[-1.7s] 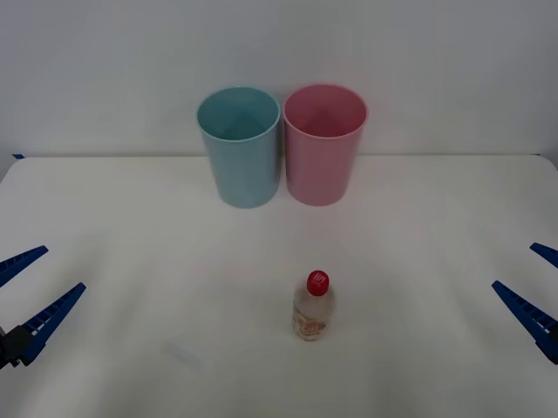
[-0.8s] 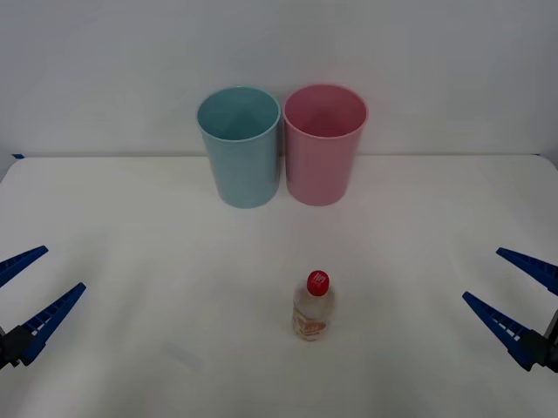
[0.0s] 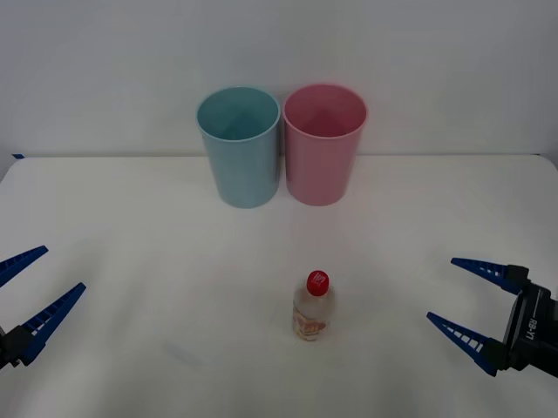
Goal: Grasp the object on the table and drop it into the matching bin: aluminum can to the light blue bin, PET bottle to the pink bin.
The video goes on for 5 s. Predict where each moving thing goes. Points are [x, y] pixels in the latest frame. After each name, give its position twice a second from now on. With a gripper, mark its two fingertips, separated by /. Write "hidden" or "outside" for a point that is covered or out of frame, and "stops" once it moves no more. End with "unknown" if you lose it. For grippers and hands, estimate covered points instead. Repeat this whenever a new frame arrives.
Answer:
PET bottle with red cap: [313, 307] [313, 307] [313, 307] [313, 307] [314, 307] [314, 307] [314, 305] [314, 302] [321, 272] [339, 218] [369, 146]
robot's right gripper: [434, 314]/[455, 265] [401, 326]/[419, 274] [361, 333]/[380, 281] [334, 336]/[353, 284] [314, 335]/[335, 284] [294, 332]/[317, 282] [294, 322]/[309, 290] [299, 308]/[303, 299] [300, 280]/[306, 271] [313, 230]/[319, 222] [344, 154]/[351, 147]

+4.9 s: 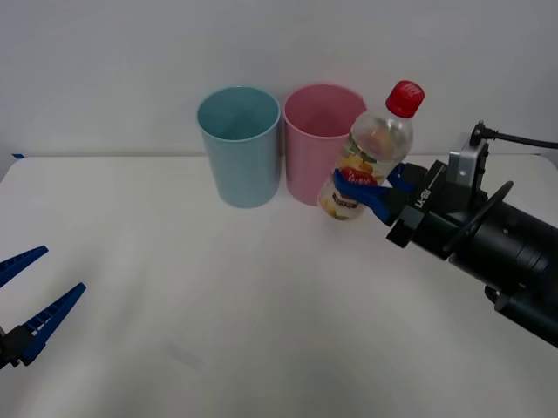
PET bottle with red cap: [370, 153] [363, 101] [351, 61] [333, 53] [328, 72] [326, 138] [325, 161] stops
robot's right gripper: [341, 165]/[348, 158] [344, 97]/[352, 91] [331, 65]/[338, 59] [313, 61]/[321, 56] [312, 61]/[319, 57] [302, 71]/[340, 45] [310, 78]/[348, 50] [336, 108]/[373, 75] [379, 166]/[416, 126] [422, 232]/[457, 181] [467, 280]/[503, 229]

